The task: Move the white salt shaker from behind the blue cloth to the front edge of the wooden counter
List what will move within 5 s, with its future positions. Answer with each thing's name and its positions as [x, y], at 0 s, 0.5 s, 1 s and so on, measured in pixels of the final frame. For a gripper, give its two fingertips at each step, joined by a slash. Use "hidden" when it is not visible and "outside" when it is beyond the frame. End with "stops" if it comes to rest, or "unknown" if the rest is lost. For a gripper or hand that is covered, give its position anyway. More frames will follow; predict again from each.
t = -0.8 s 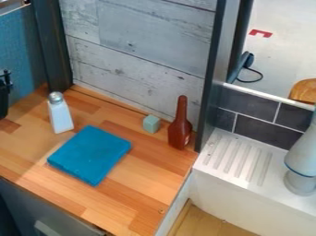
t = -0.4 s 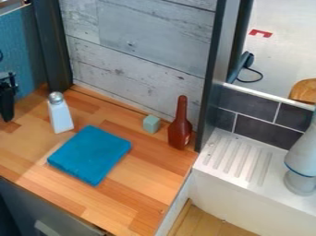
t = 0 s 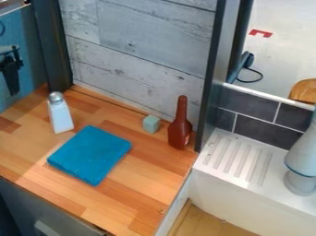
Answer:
white salt shaker: [60, 114] [60, 114] [60, 114] [60, 114] [60, 114] [57, 114] [55, 114] [54, 109] [76, 132] [93, 162] [108, 187]
black robot gripper: [12, 96]/[17, 93] [13, 96]/[29, 93] [13, 97]/[42, 93] [25, 100]/[58, 94] [33, 107]/[64, 101] [39, 110]/[65, 105] [43, 110]/[64, 105] [40, 104]/[62, 98] [59, 126]/[85, 120] [77, 159]/[105, 154] [92, 183]/[120, 180]

